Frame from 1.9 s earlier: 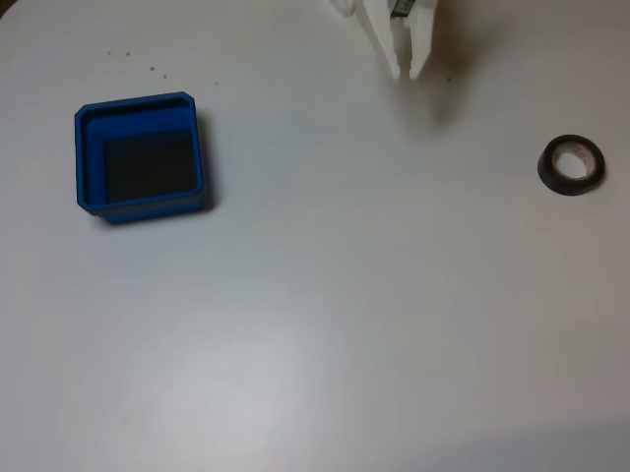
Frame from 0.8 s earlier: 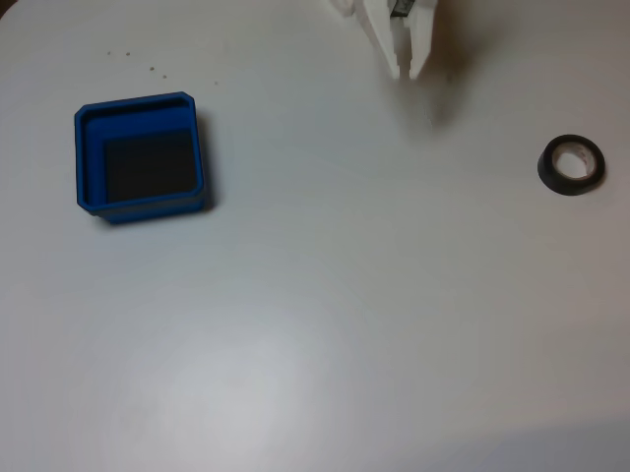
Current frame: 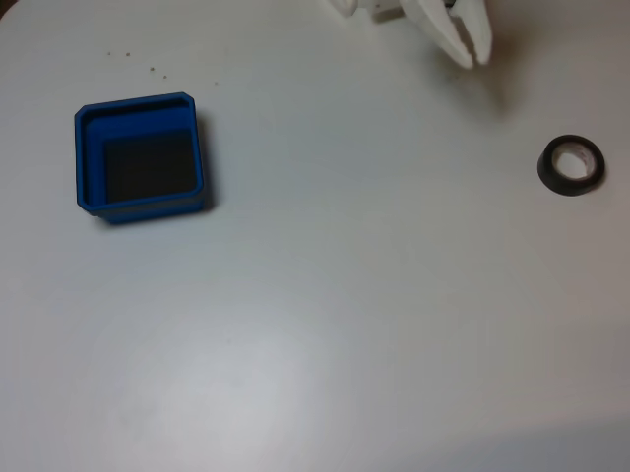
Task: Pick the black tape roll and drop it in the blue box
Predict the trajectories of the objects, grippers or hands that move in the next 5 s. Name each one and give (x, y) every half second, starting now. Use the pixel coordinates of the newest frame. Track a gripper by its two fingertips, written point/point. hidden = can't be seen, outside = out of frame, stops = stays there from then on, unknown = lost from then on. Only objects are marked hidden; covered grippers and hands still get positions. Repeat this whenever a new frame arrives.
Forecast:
white robot gripper: (470, 67)/(483, 64) (509, 50)/(521, 44) (516, 65)/(527, 57) (514, 96)/(524, 87) (526, 123)/(535, 112) (529, 141)/(539, 129) (531, 148)/(545, 136) (533, 152)/(565, 131) (544, 160)/(581, 139) (537, 165)/(576, 150) (529, 168)/(571, 158)

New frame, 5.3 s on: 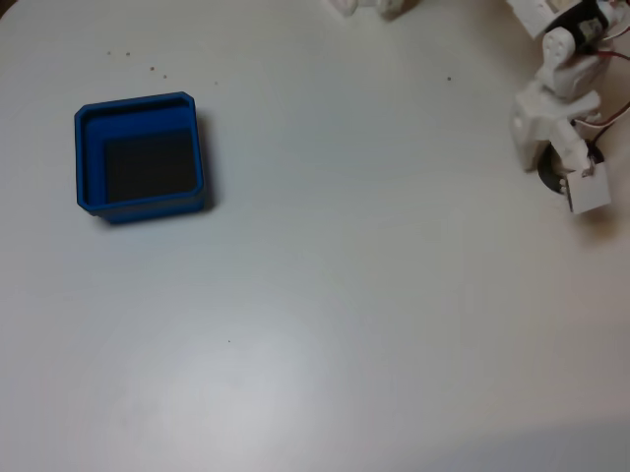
black tape roll: (571, 165) (569, 163) (564, 162) (556, 156) (560, 144) (522, 143) (382, 168) (258, 151) (173, 122) (147, 125) (140, 139)
white robot gripper: (526, 170)/(568, 160) (522, 170)/(563, 163) (521, 170)/(555, 163) (521, 169)/(540, 161) (524, 160)/(542, 151) (482, 148)/(504, 142) (347, 163)/(366, 164) (222, 139)/(243, 147) (139, 106)/(158, 116) (115, 107)/(133, 118) (111, 121)/(127, 132)

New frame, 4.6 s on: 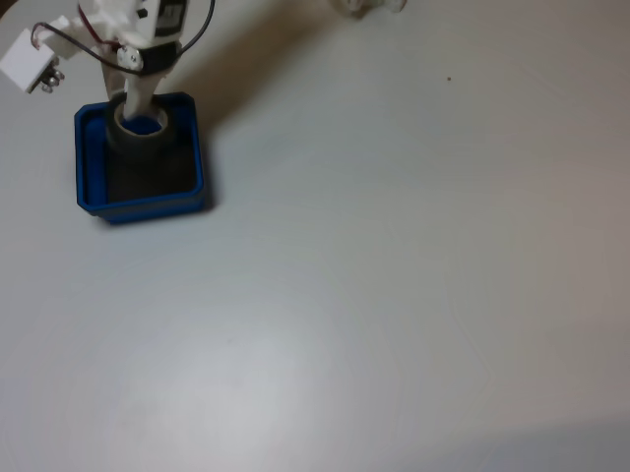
black tape roll: (141, 126) (140, 143) (138, 151) (137, 150) (141, 157) (145, 163) (149, 168) (153, 170) (156, 172) stops
white robot gripper: (110, 108)/(127, 119) (111, 125)/(127, 137) (109, 133)/(125, 146) (109, 133)/(124, 145) (116, 139)/(130, 151) (121, 145)/(135, 157) (127, 150)/(139, 162) (130, 152)/(142, 164) (133, 154)/(145, 166) stops

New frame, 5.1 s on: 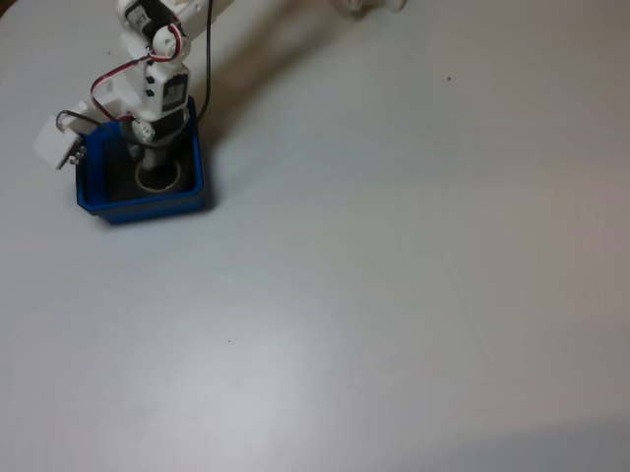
white robot gripper: (134, 155)/(148, 169) (133, 155)/(152, 176) (131, 158)/(156, 184) (130, 157)/(156, 185) (124, 152)/(153, 178) (117, 147)/(149, 171) (240, 202)/(287, 212) (365, 228)/(411, 229) (432, 211)/(476, 210) (429, 157)/(476, 156) (421, 109)/(468, 108)

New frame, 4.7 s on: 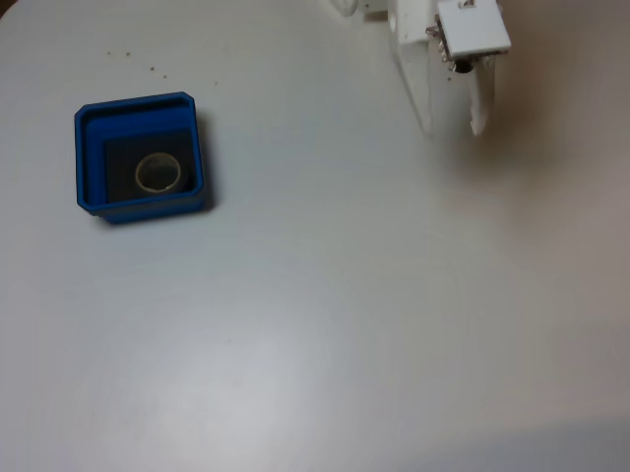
white robot gripper: (428, 136)/(476, 135) (416, 91)/(462, 91) (405, 46)/(448, 47) (393, 63)/(431, 63) (389, 70)/(426, 68) (386, 89)/(422, 86) (388, 98)/(425, 94) (399, 90)/(438, 87) (404, 82)/(444, 80) (405, 79)/(445, 77) (405, 77)/(445, 74)

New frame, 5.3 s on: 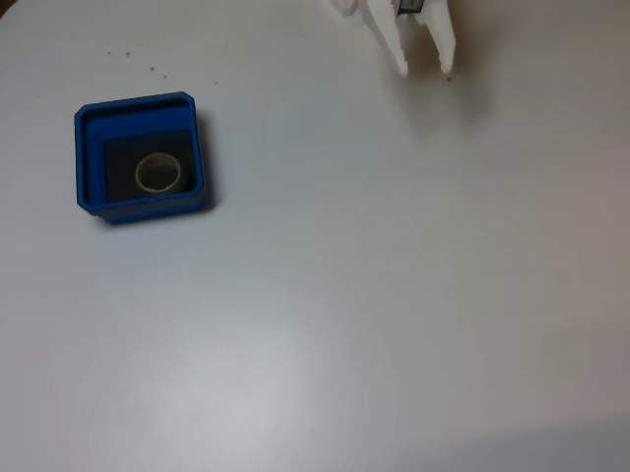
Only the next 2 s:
white robot gripper: (405, 76)/(445, 73) (408, 74)/(430, 72) (420, 73)/(434, 71) (423, 73)/(437, 70) (409, 74)/(423, 73)

